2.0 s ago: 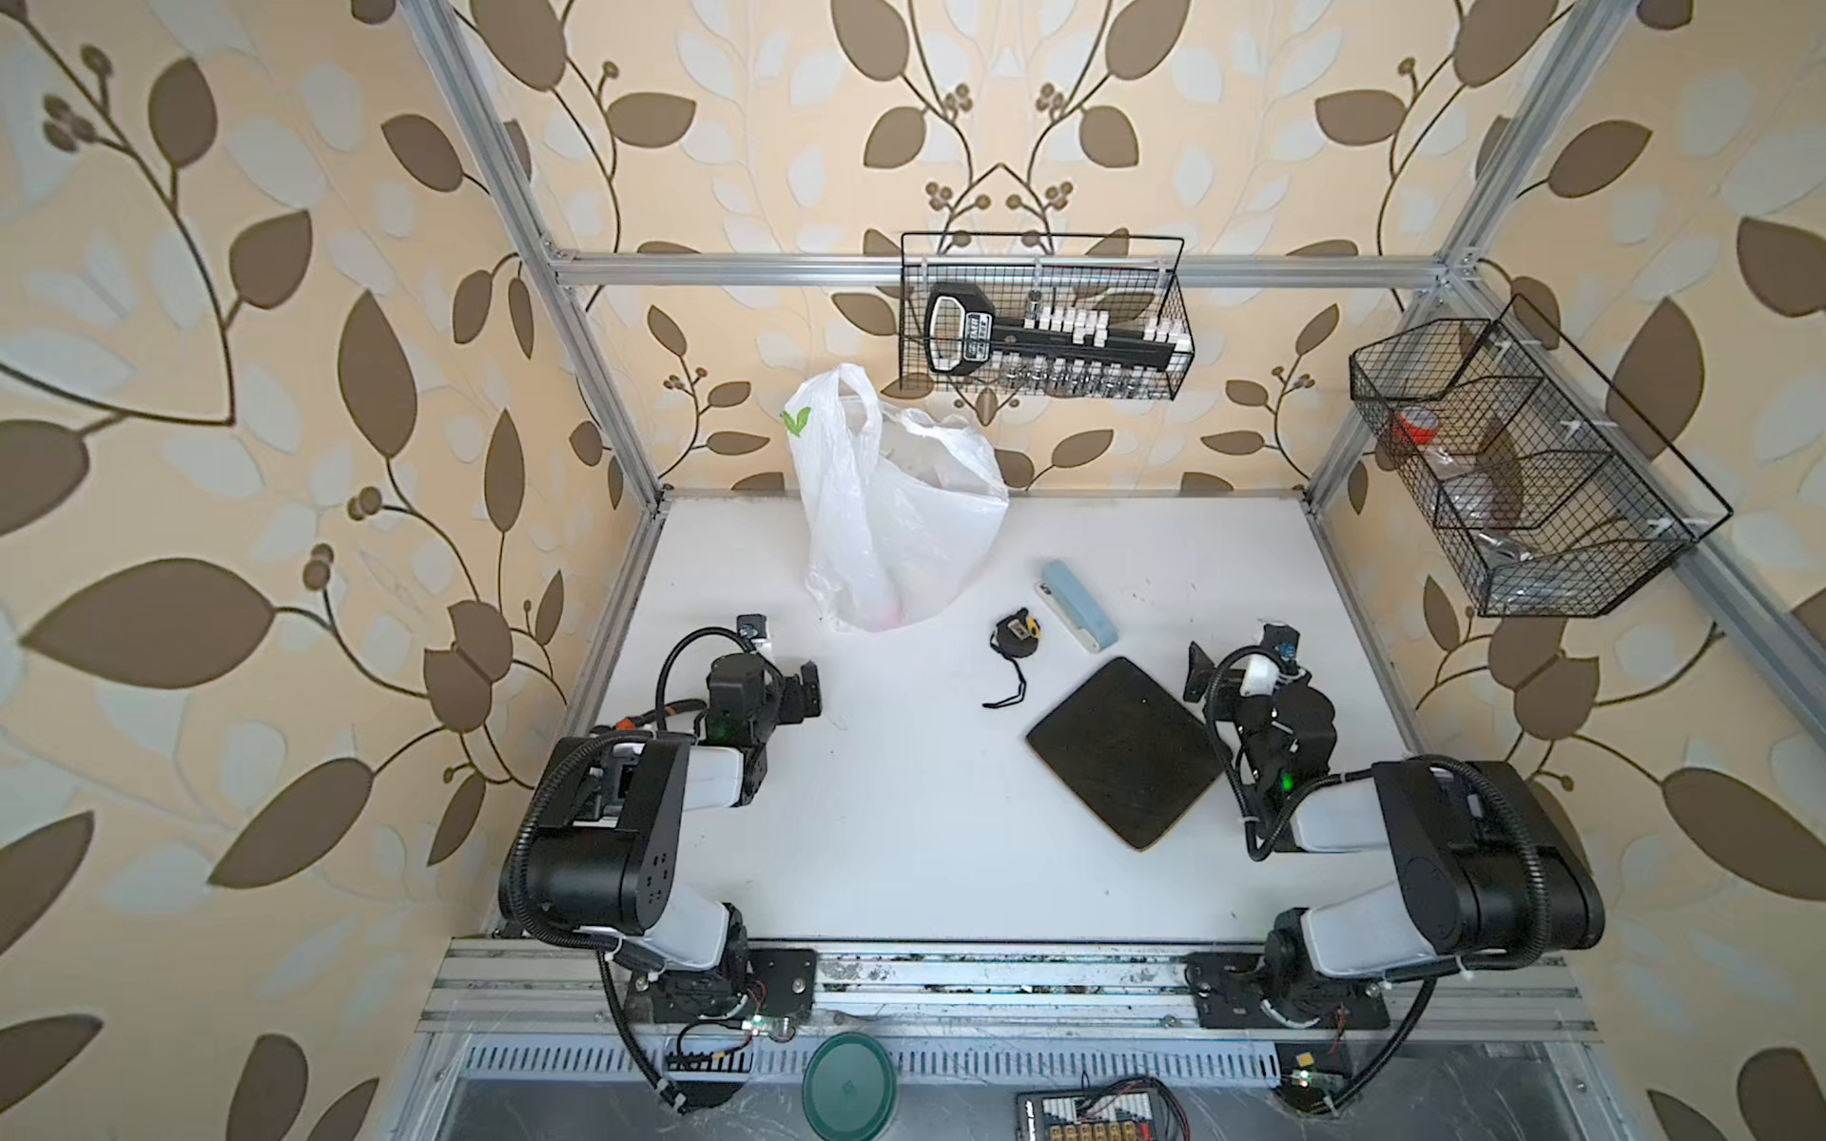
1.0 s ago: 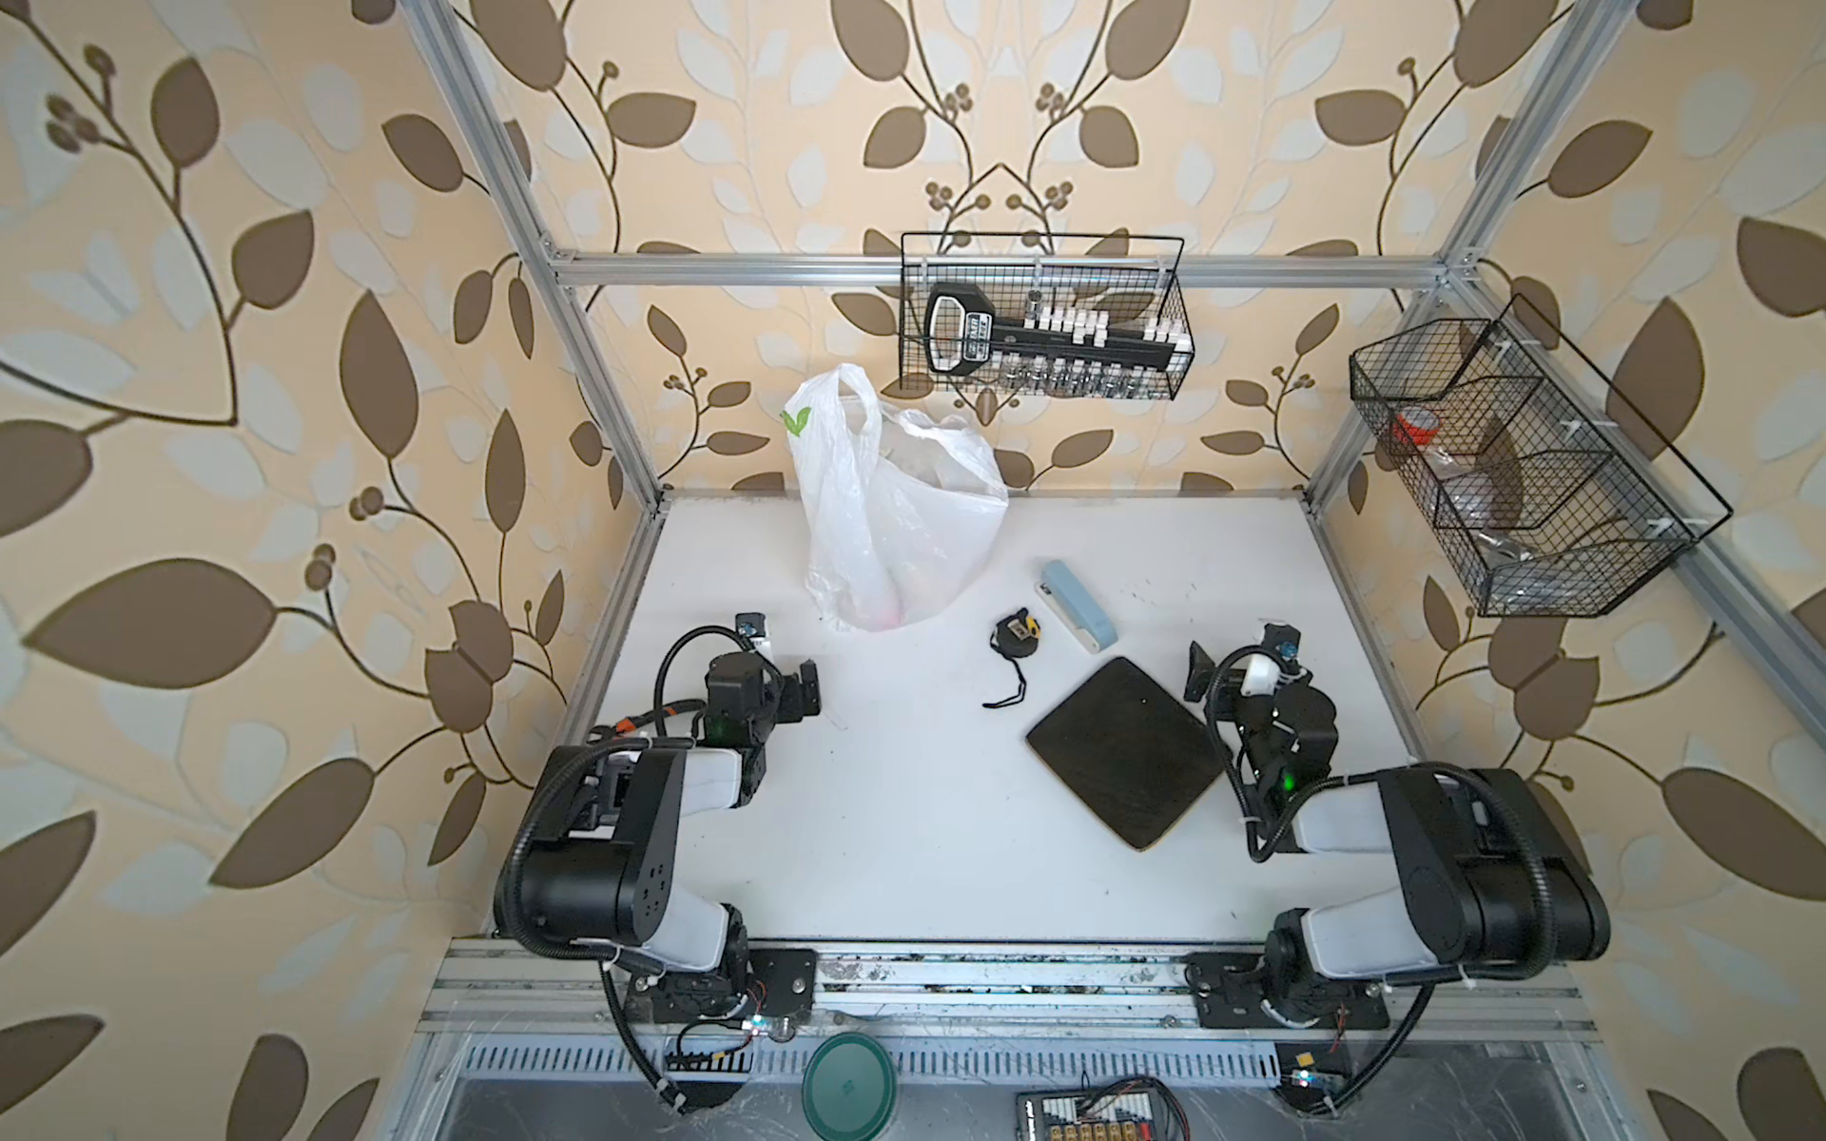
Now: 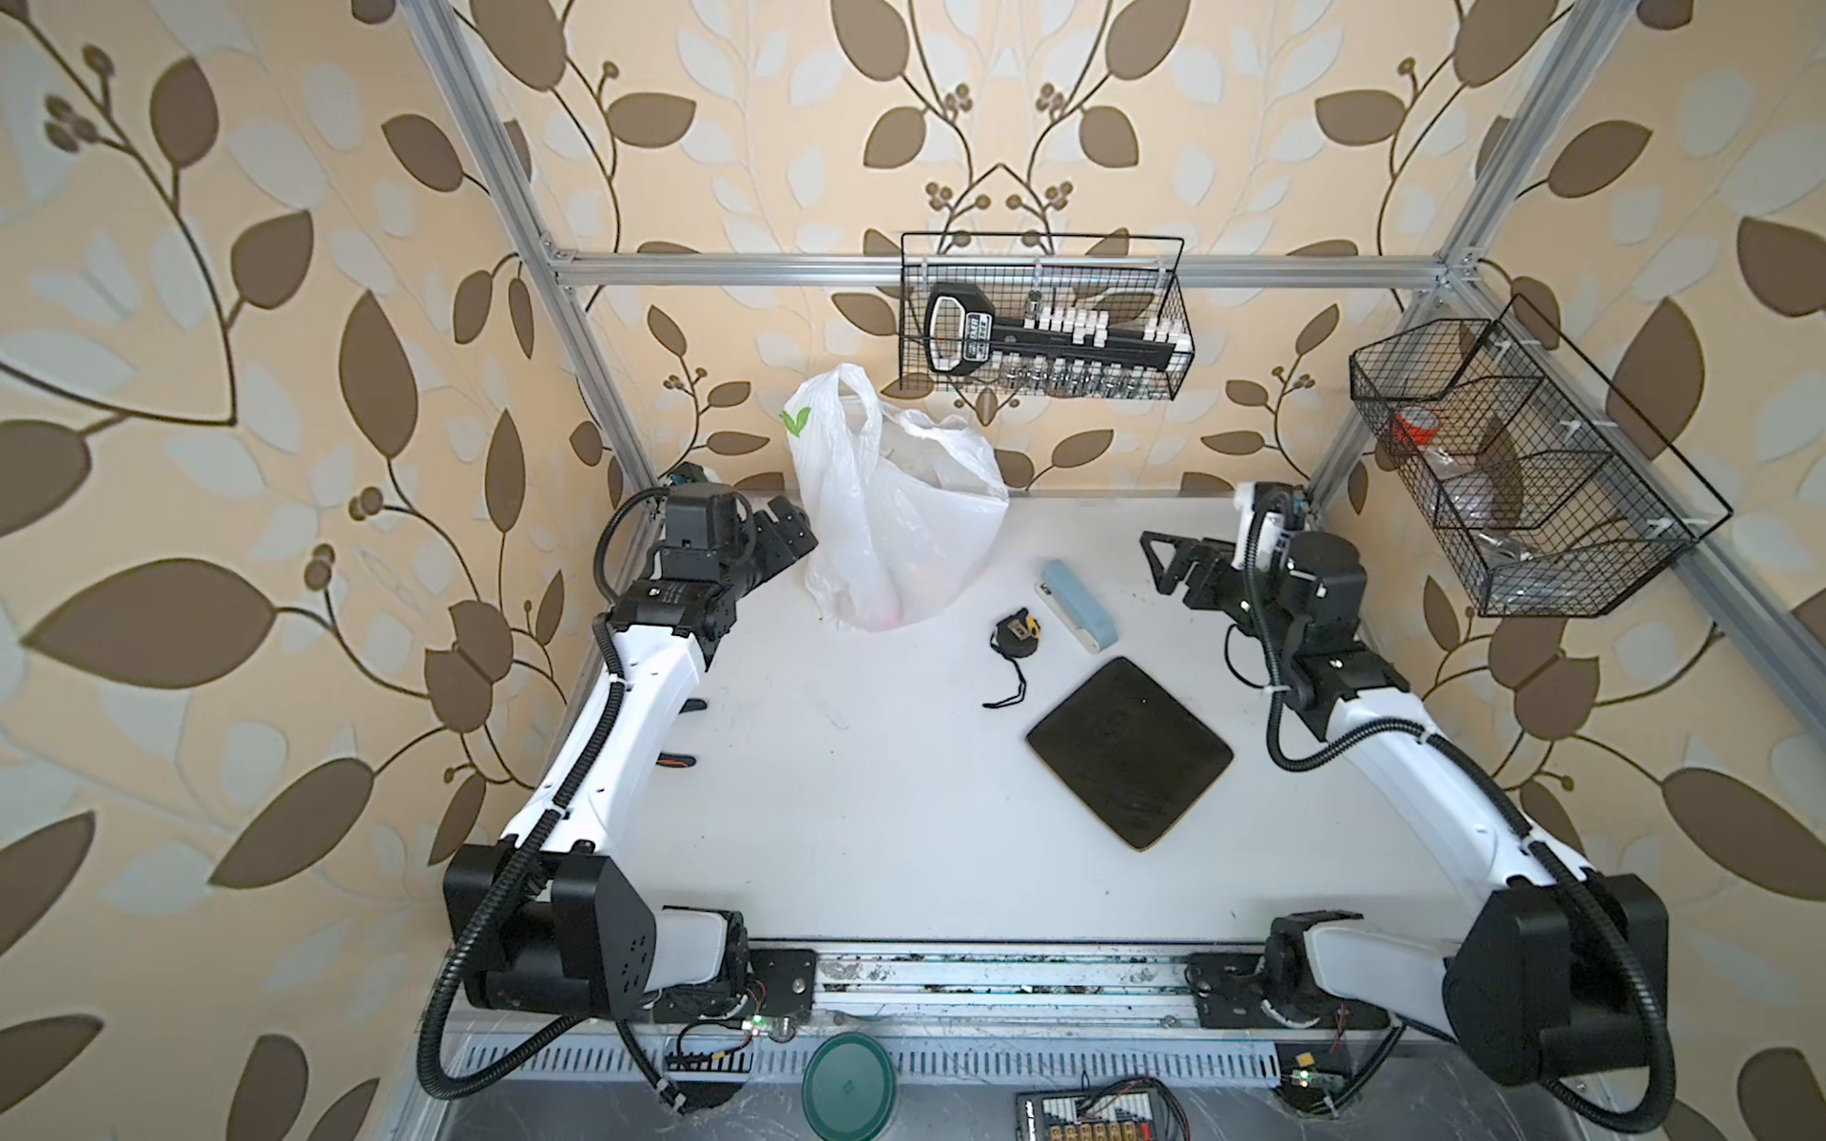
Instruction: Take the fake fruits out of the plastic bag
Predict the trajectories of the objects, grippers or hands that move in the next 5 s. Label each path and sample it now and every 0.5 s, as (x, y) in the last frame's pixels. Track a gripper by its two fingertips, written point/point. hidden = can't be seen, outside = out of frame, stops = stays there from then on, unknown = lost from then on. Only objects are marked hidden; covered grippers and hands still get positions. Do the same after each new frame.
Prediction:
white plastic bag: (890, 505) (890, 505) (885, 510) (873, 536) (870, 562) (876, 565) (867, 582) (841, 578) (810, 586) (862, 611) (917, 671)
yellow lemon with leaves: hidden hidden hidden hidden hidden (902, 613) (899, 628) hidden (805, 605) (860, 638) (887, 690)
red-yellow strawberry: hidden hidden hidden hidden hidden (916, 599) (933, 642) hidden (830, 616) (887, 645) hidden
robot's left gripper: (745, 554)/(803, 514) (780, 568)/(835, 524) (777, 578)/(828, 529) (773, 511)/(825, 456) (795, 485)/(847, 442) (798, 537)/(800, 536) (799, 573)/(801, 572) (776, 571)/(777, 570) (759, 452)/(760, 451) (829, 654)/(830, 654) (866, 726)/(868, 725)
robot's right gripper: (1143, 537)/(1196, 543) (987, 500)/(1033, 480) (956, 476)/(961, 474) (928, 562)/(928, 561) (927, 625)/(927, 624) (935, 611)/(961, 584) (906, 604)/(939, 552) (880, 532)/(881, 531) (852, 419)/(853, 418) (990, 561)/(991, 560) (1033, 654)/(1075, 643)

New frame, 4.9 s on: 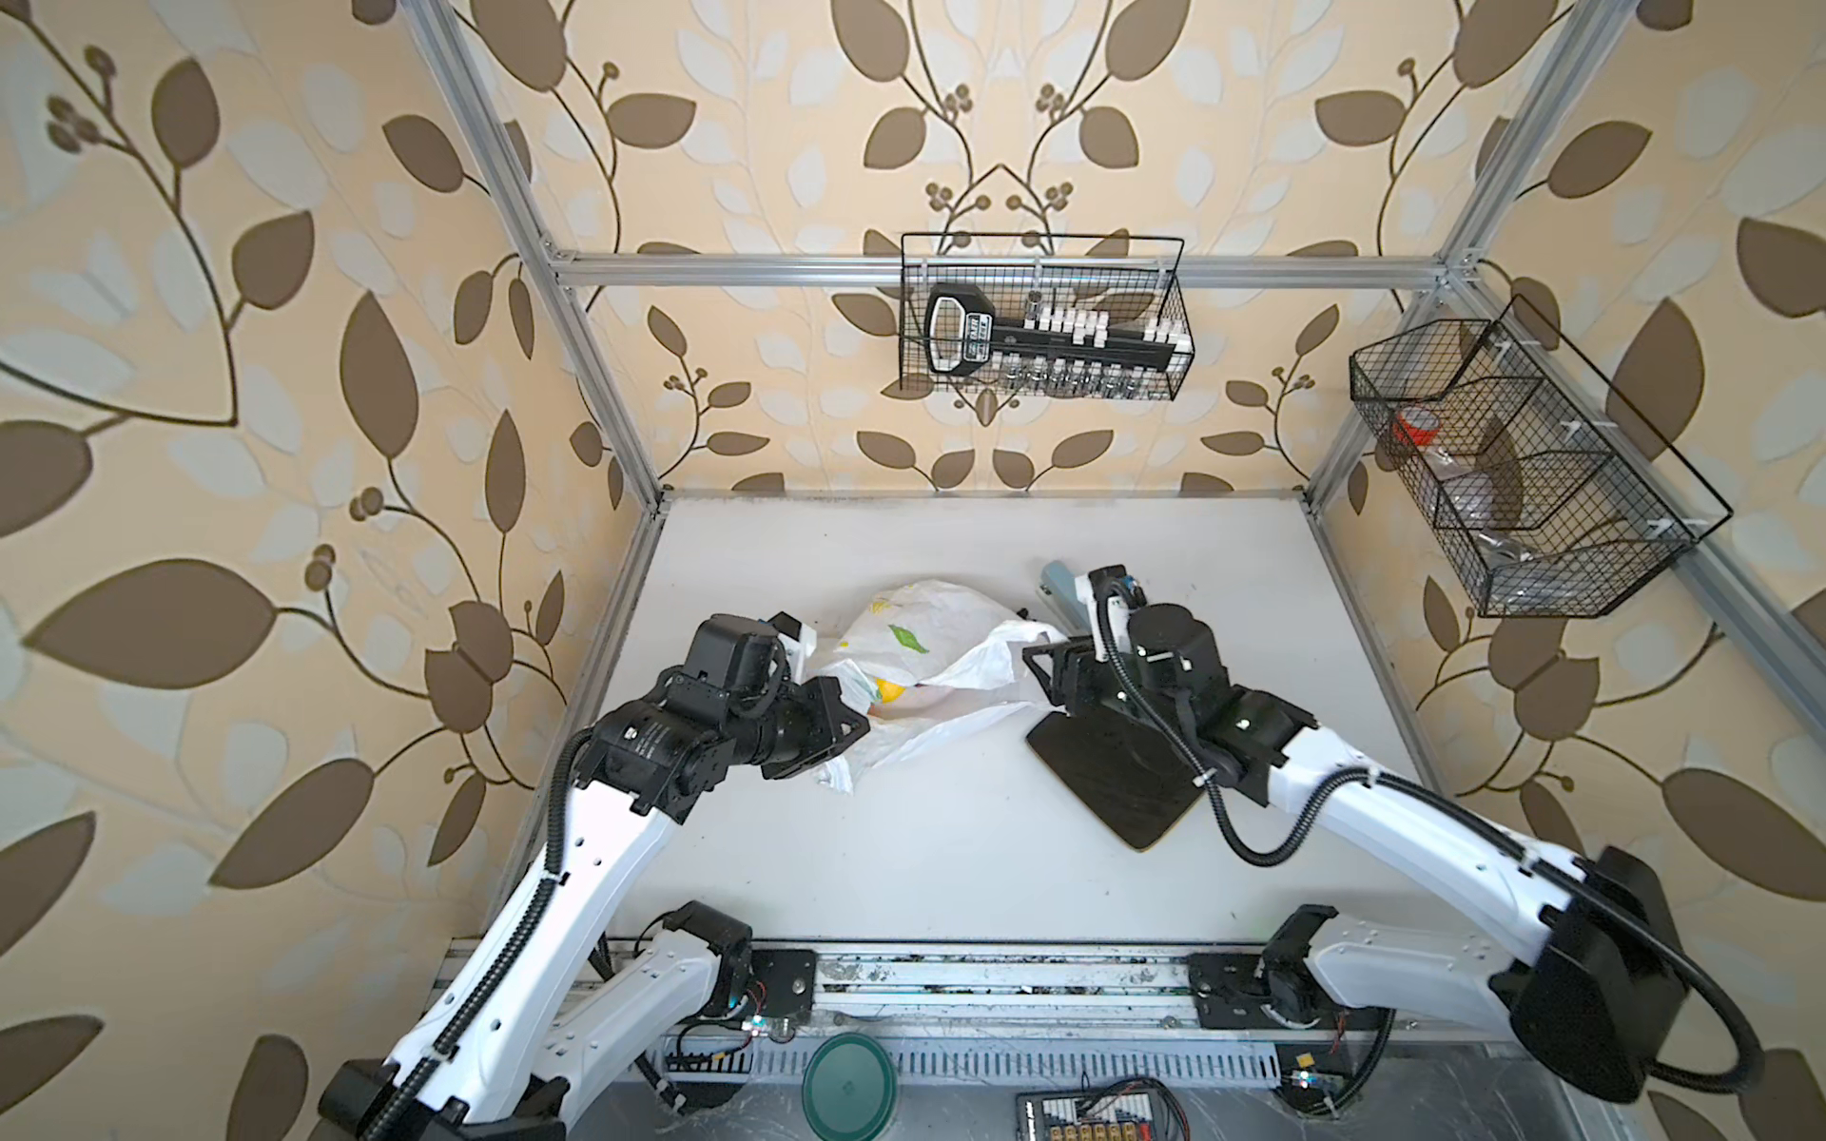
white plastic bag: (916, 670) (924, 673) (901, 668) (895, 666) (881, 681) (870, 694) stops
small pink peach: hidden (873, 705) (856, 707) hidden hidden hidden hidden hidden hidden (887, 733) (947, 725)
yellow lemon with leaves: (887, 690) hidden (871, 685) (858, 678) (853, 673) (854, 673) (859, 676) hidden hidden (856, 673) (856, 673)
robot's left gripper: (865, 724)/(866, 724) (864, 725)/(864, 724) (831, 726)/(832, 725) (806, 734)/(807, 734) (788, 788)/(790, 787) (802, 825)/(804, 825) (810, 833)/(812, 832) (814, 831)/(815, 830) (793, 801)/(794, 801) (783, 766)/(784, 765) (787, 758)/(788, 757)
robot's right gripper: (1024, 654)/(1061, 646) (1059, 653)/(1075, 635) (861, 714)/(861, 713) (831, 725)/(832, 724) (865, 705)/(891, 680) (845, 703)/(879, 694) (822, 705)/(854, 699) (822, 694)/(846, 691) (834, 707)/(853, 698) (853, 750)/(860, 727) (992, 714)/(1008, 699)

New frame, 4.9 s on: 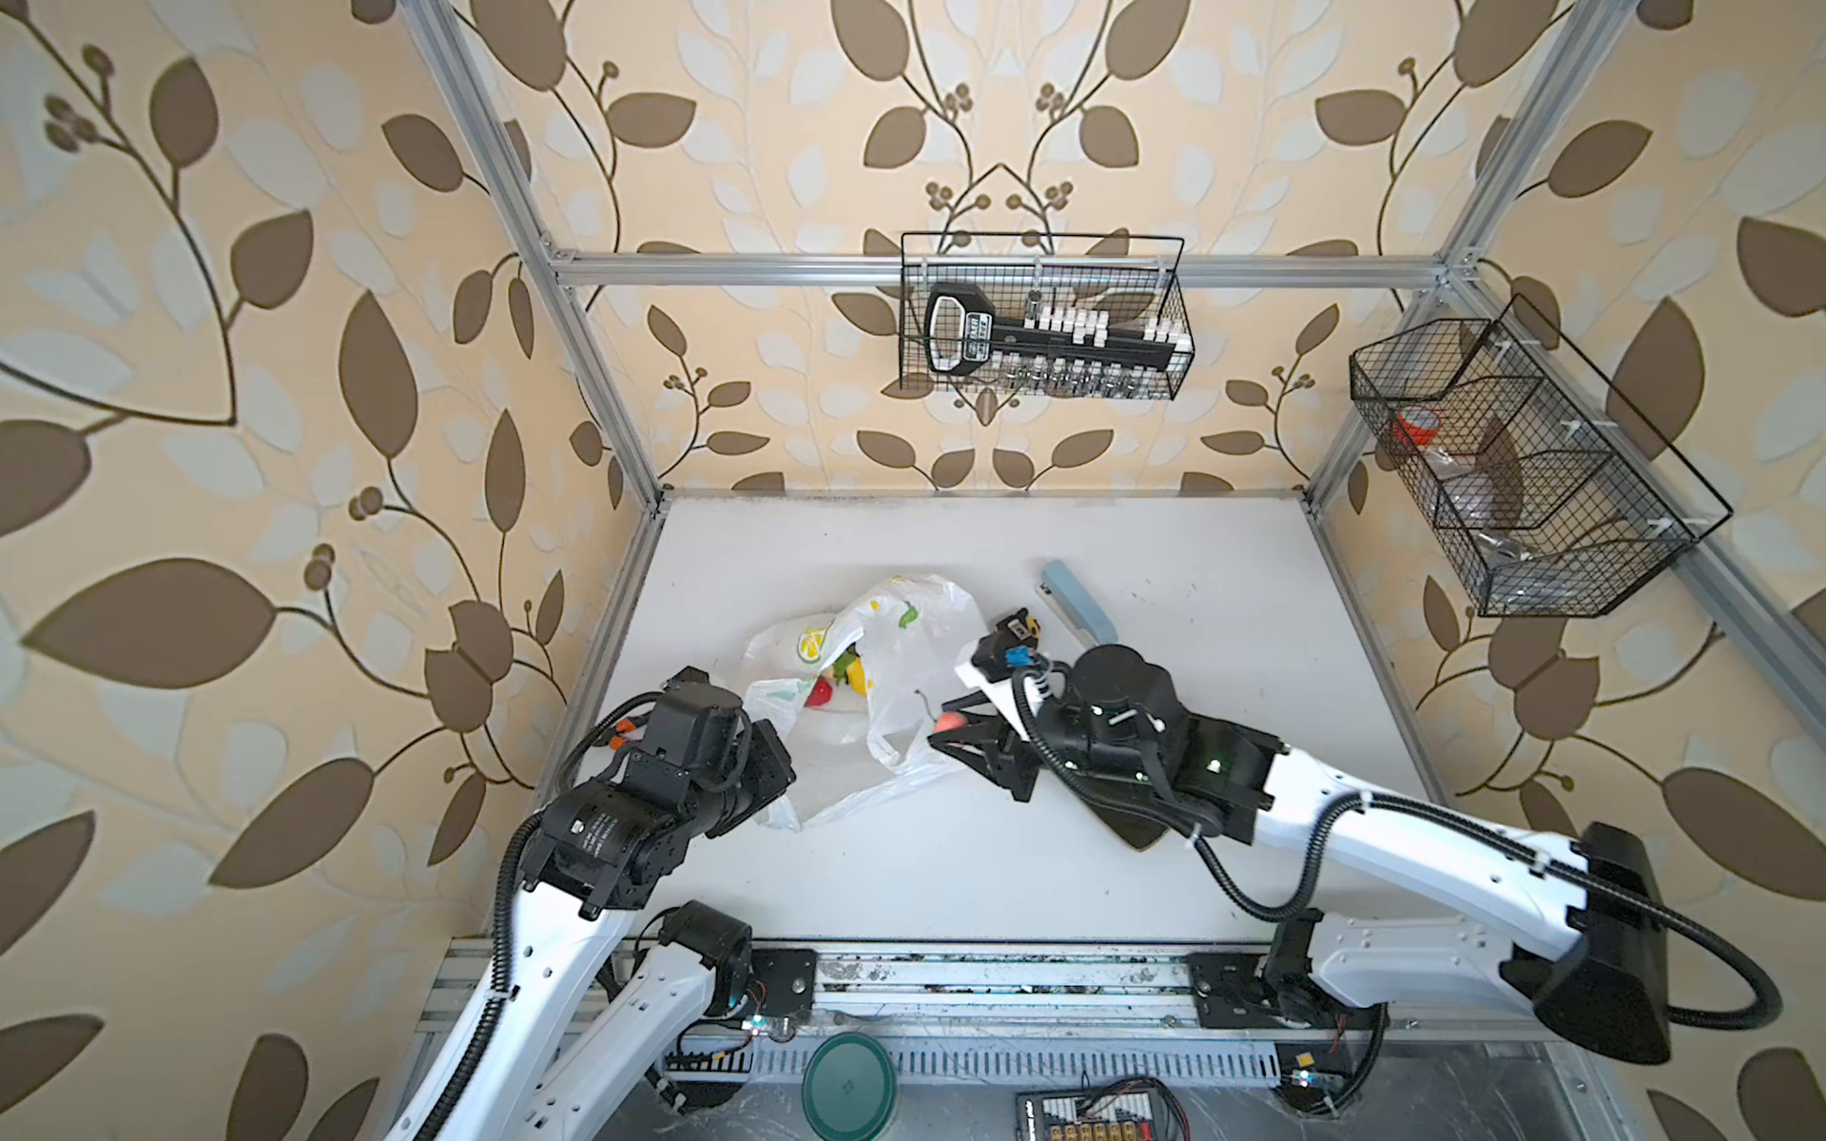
small pink peach: (947, 725) hidden hidden hidden hidden (1107, 733) hidden hidden hidden hidden hidden
yellow lemon with leaves: (856, 673) (856, 673) (856, 673) (856, 673) (846, 665) (836, 656) (844, 656) hidden hidden hidden (886, 697)
robot's left gripper: (786, 758)/(787, 758) (789, 757)/(791, 756) (793, 759)/(794, 758) (793, 759)/(794, 758) (793, 758)/(794, 757) (796, 722)/(798, 721) (802, 743)/(803, 742) (792, 782)/(793, 781) (794, 782)/(796, 781) (799, 760)/(800, 759) (792, 738)/(793, 737)
robot's right gripper: (932, 739)/(943, 715) (1096, 709)/(1117, 711) (1089, 724)/(1112, 726) (1077, 712)/(1116, 713) (887, 741)/(903, 719) (806, 755)/(816, 745) (824, 682)/(854, 671) (864, 662)/(907, 650) (864, 673)/(899, 660) (866, 677)/(895, 666) (889, 704)/(918, 693)

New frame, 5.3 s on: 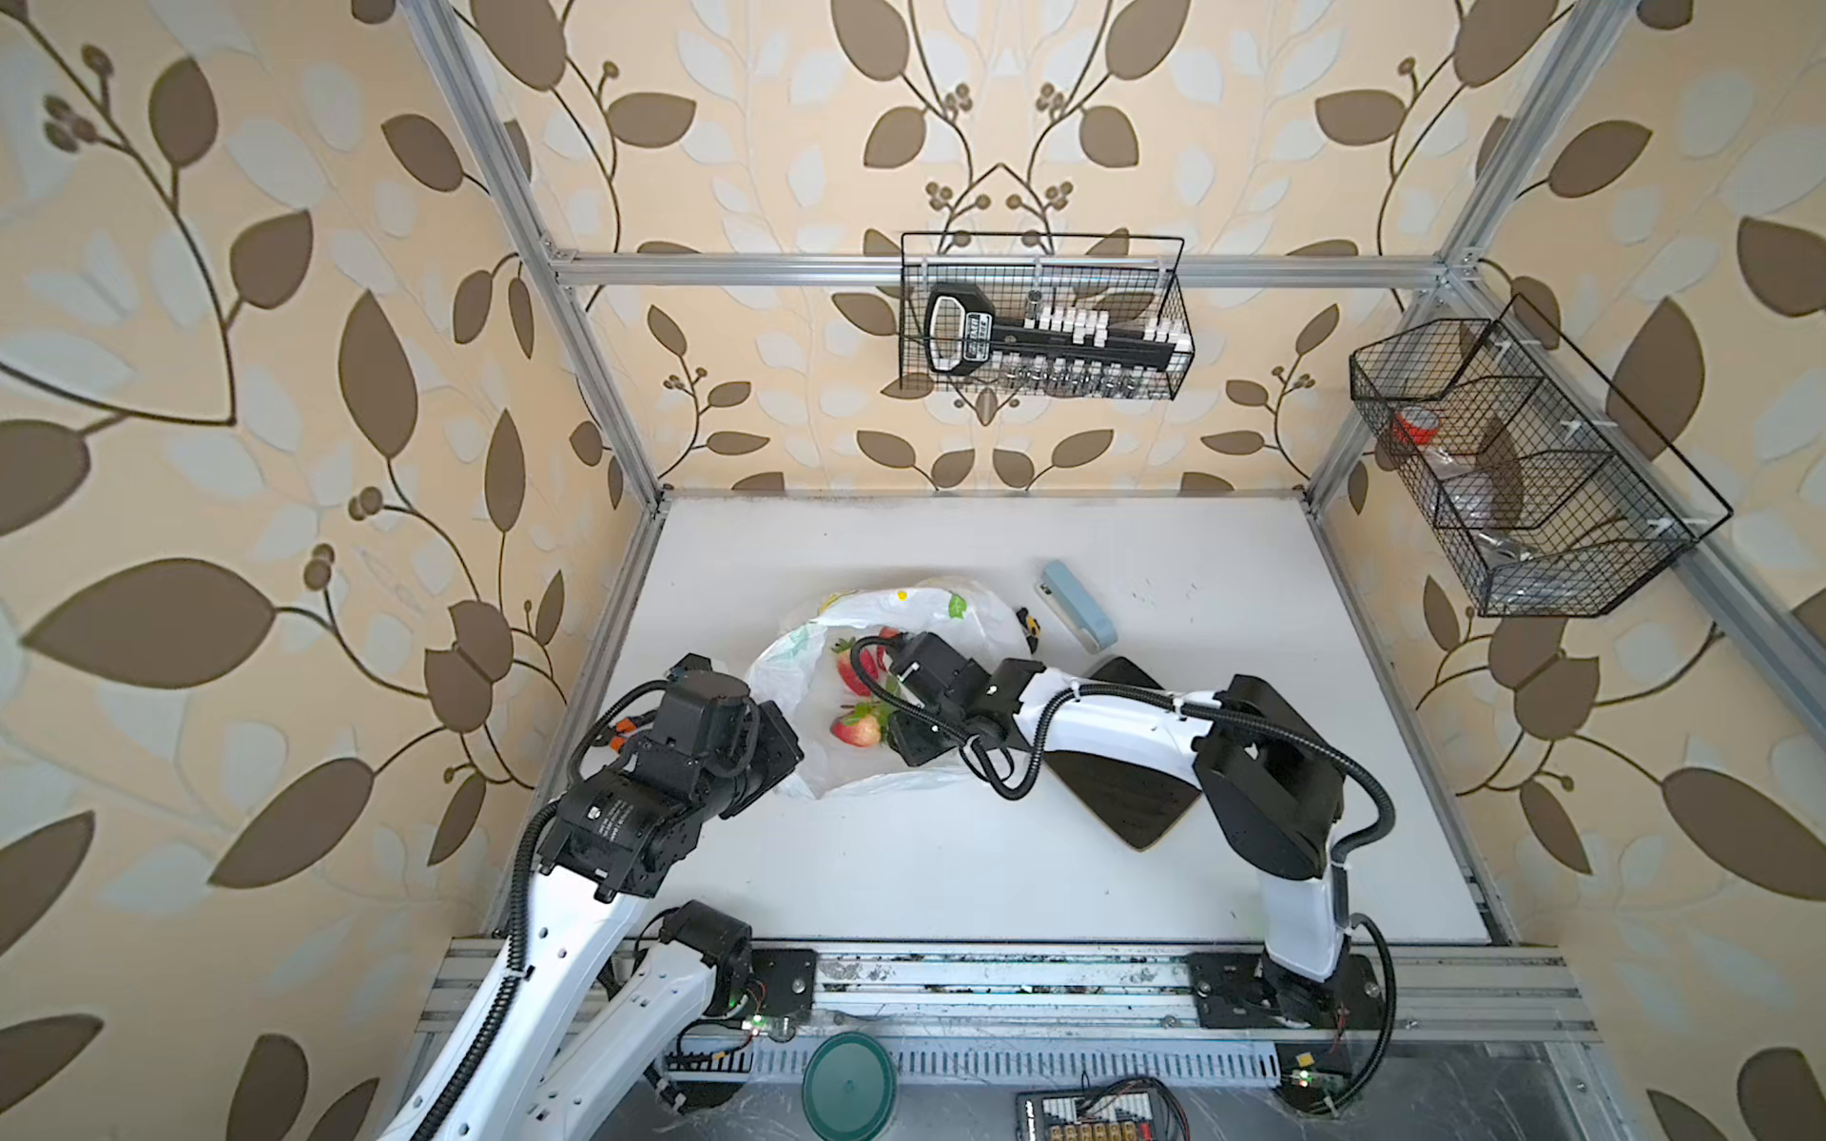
yellow lemon with leaves: (893, 725) (893, 734) (891, 736) (887, 737) (893, 735) (898, 735) (897, 742) (902, 745) (902, 742) (898, 742) (907, 760)
robot's right gripper: (893, 741)/(921, 727) (884, 763)/(924, 741) (891, 771)/(926, 748) (881, 763)/(913, 737) (885, 754)/(907, 735) (905, 750)/(928, 729) (883, 760)/(919, 737) (880, 733)/(913, 719) (893, 749)/(922, 737) (883, 726)/(907, 714) (900, 791)/(914, 764)

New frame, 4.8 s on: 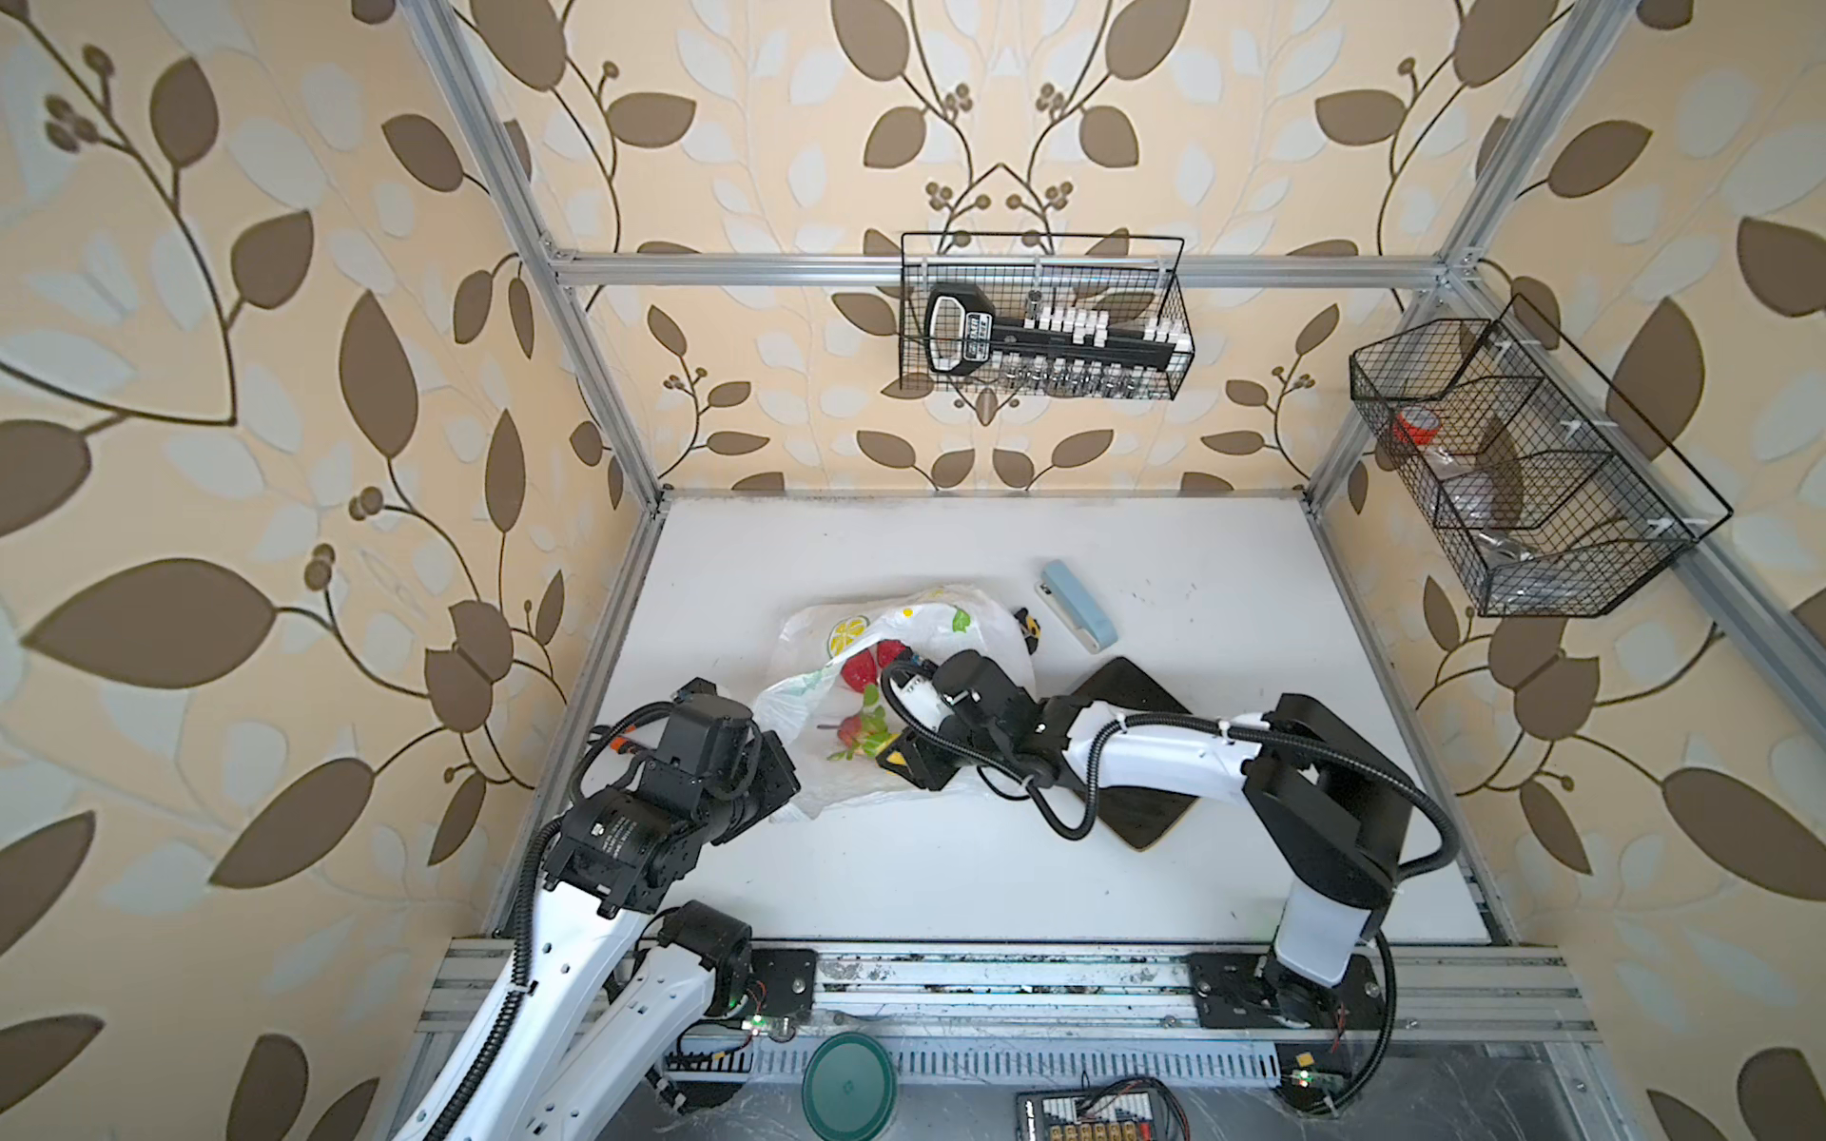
yellow lemon with leaves: (893, 750) (927, 776) (1075, 742) (1159, 732) (1153, 747) hidden (1153, 747) hidden hidden hidden hidden
red-yellow strawberry: (859, 733) (862, 736) (862, 736) (862, 736) (862, 736) (862, 735) (864, 730) (862, 728) (909, 731) (959, 735) hidden
robot's right gripper: (881, 760)/(901, 740) (915, 799)/(924, 764) (1078, 719)/(1107, 719) (1146, 739)/(1176, 749) (1129, 710)/(1178, 725) (917, 739)/(945, 709) (849, 744)/(879, 712) (845, 738)/(872, 713) (849, 738)/(867, 717) (915, 753)/(931, 724) (1094, 769)/(1124, 770)

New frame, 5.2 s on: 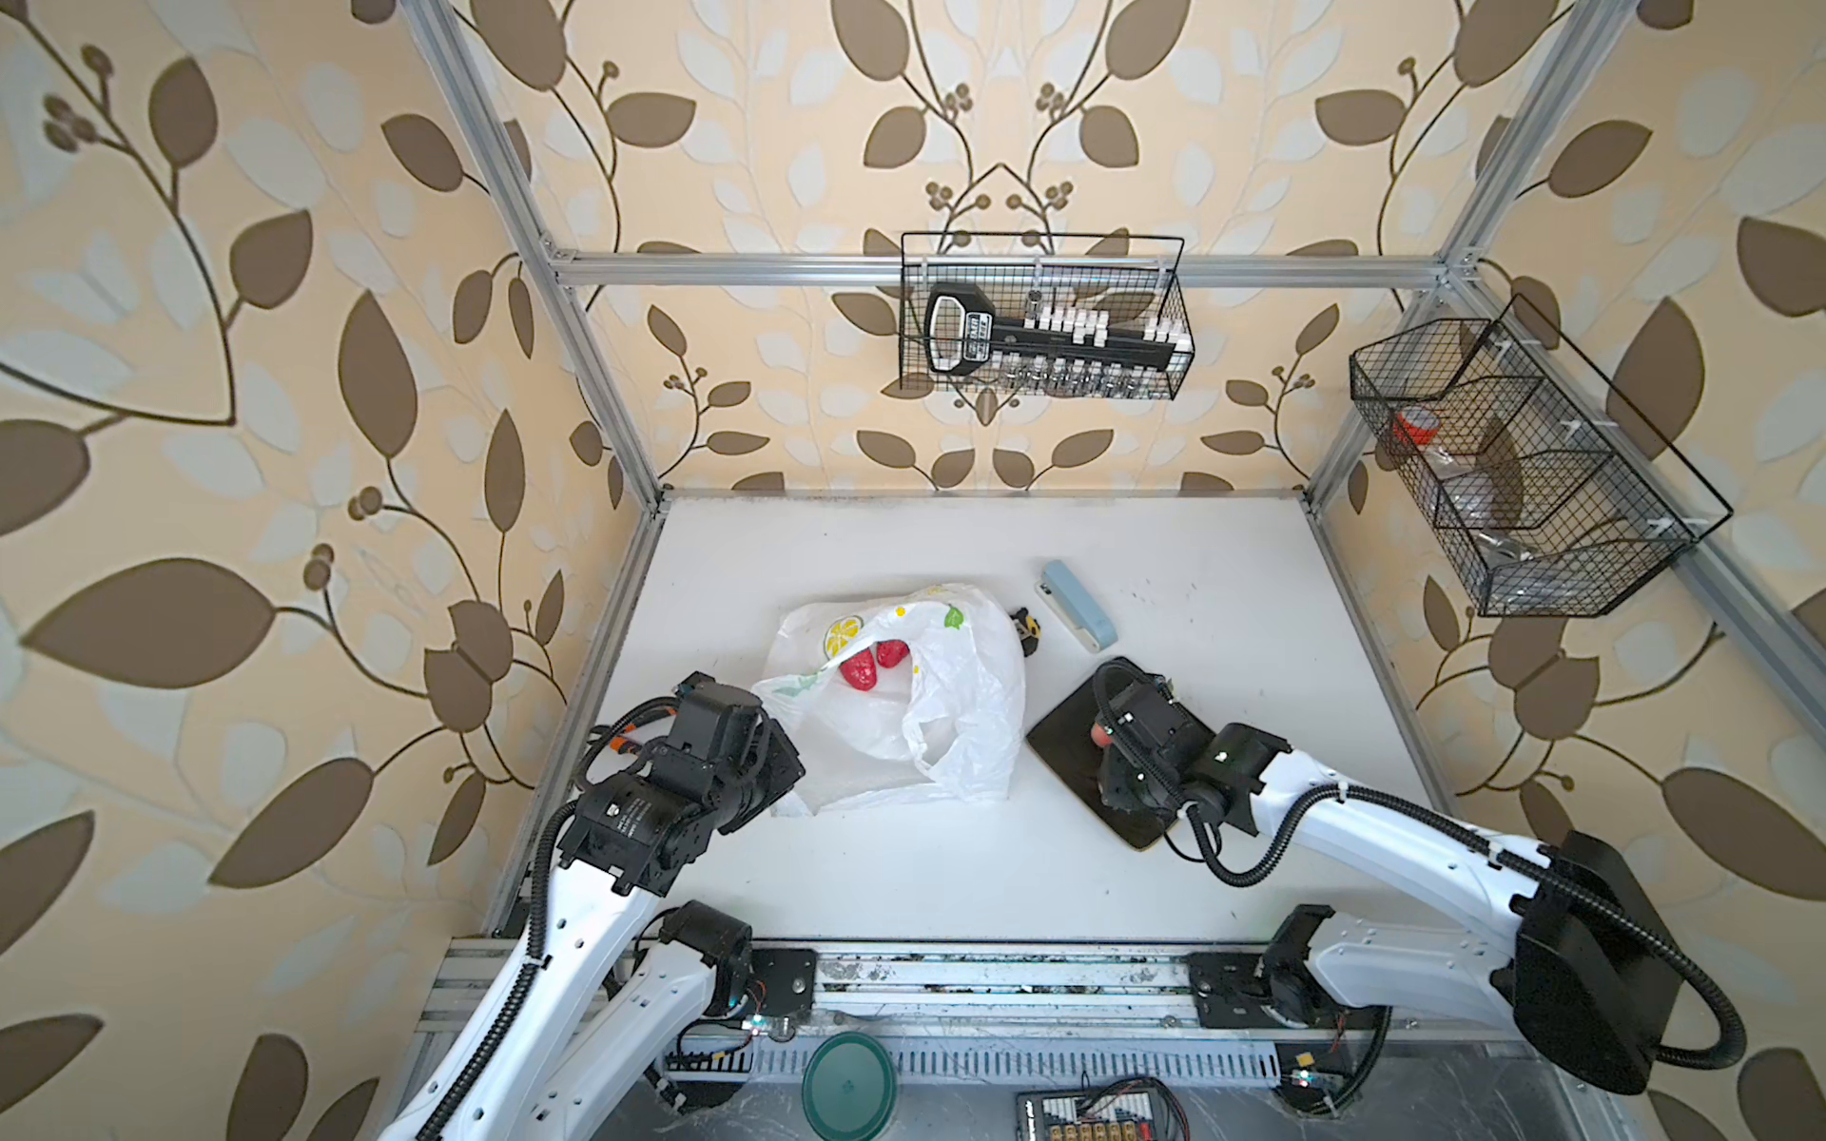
red strawberry: (859, 667) (859, 667) (859, 667) (855, 667) (853, 667) hidden hidden hidden (878, 732) (1067, 700) hidden
robot's right gripper: (1105, 778)/(1135, 782) (1102, 770)/(1152, 781) (937, 734)/(966, 716) (842, 747)/(867, 725) (828, 682)/(865, 667) (841, 651)/(881, 642) (835, 656)/(862, 650) (814, 697)/(838, 682) (849, 759)/(864, 730) (1025, 714)/(1054, 703) (1201, 720)/(1231, 736)

